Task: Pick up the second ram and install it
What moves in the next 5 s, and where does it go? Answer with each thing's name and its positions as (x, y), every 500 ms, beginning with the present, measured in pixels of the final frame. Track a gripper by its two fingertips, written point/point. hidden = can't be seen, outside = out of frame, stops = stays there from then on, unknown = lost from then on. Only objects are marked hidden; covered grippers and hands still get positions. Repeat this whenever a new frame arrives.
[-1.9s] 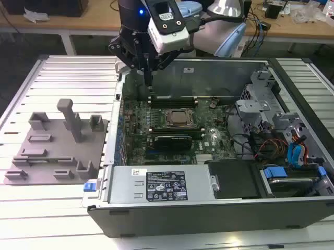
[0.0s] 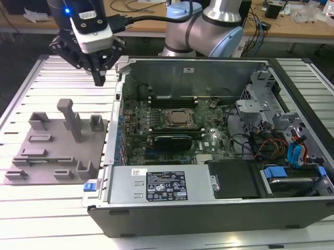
black two-finger gripper: (98, 86)/(101, 85) (88, 86)/(91, 86) (77, 87)/(81, 86) (67, 87)/(71, 87) (57, 87)/(61, 87) (47, 88)/(50, 88) (36, 89)/(40, 89) (25, 90)/(29, 89) (20, 94)/(23, 92) (16, 97)/(19, 96) (13, 100)/(16, 99)

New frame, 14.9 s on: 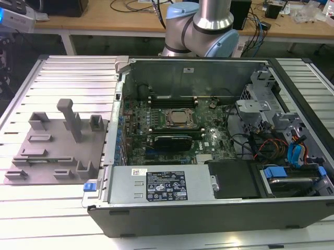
black two-finger gripper: (8, 100)/(11, 97) (6, 103)/(13, 94) (5, 105)/(15, 94) (7, 106)/(16, 95) (9, 109)/(18, 98) (10, 111)/(19, 100) (11, 112)/(20, 101) (12, 114)/(21, 103) (13, 116)/(22, 105) (15, 117)/(23, 106) (16, 119)/(24, 108)

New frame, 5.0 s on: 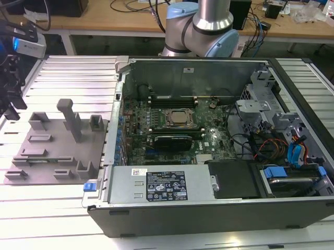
black two-finger gripper: (16, 119)/(24, 108) (17, 122)/(25, 111) (19, 123)/(26, 112) (20, 125)/(28, 114) (21, 126)/(28, 115) (21, 128)/(29, 117) (22, 129)/(29, 118) (23, 132)/(31, 121) (25, 134)/(32, 123) (27, 137)/(34, 126) (29, 140)/(35, 129)

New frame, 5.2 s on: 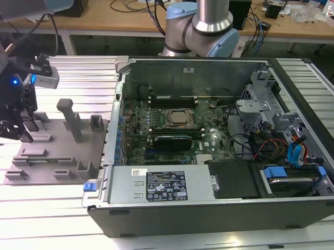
black two-finger gripper: (29, 142)/(35, 131) (30, 145)/(36, 133) (31, 147)/(38, 135) (33, 149)/(39, 137) (34, 150)/(40, 139) (35, 152)/(41, 141) (37, 154)/(42, 143) (38, 156)/(43, 145) (39, 157)/(43, 148) (40, 159)/(44, 151) (42, 160)/(44, 154)

